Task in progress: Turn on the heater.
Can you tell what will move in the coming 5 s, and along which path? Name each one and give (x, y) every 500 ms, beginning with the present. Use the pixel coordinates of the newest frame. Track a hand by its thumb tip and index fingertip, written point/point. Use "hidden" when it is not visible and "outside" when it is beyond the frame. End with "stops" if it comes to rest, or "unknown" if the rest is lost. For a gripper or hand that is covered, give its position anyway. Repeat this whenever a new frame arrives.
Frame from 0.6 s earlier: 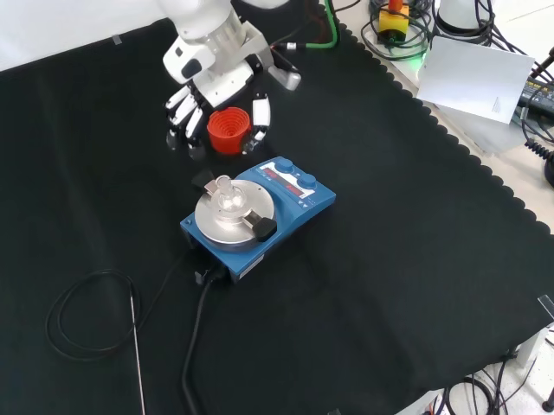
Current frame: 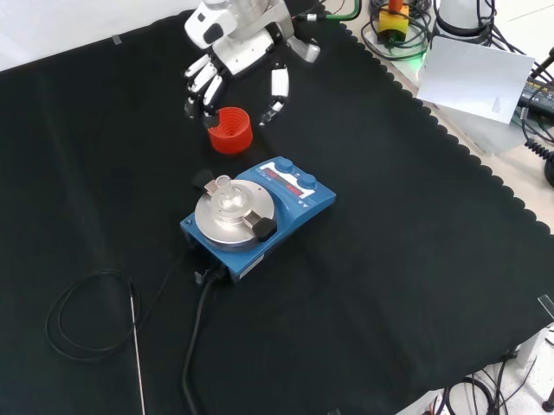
white five-fingered robot hand: (261, 124)/(210, 124) (286, 118)/(235, 117) (311, 113)/(259, 111) (324, 115)/(275, 120) (333, 119)/(288, 132) (337, 122)/(288, 141) (343, 131)/(297, 158) (348, 137)/(302, 166) (353, 142)/(307, 172) (352, 144)/(308, 176) (348, 146)/(306, 177)

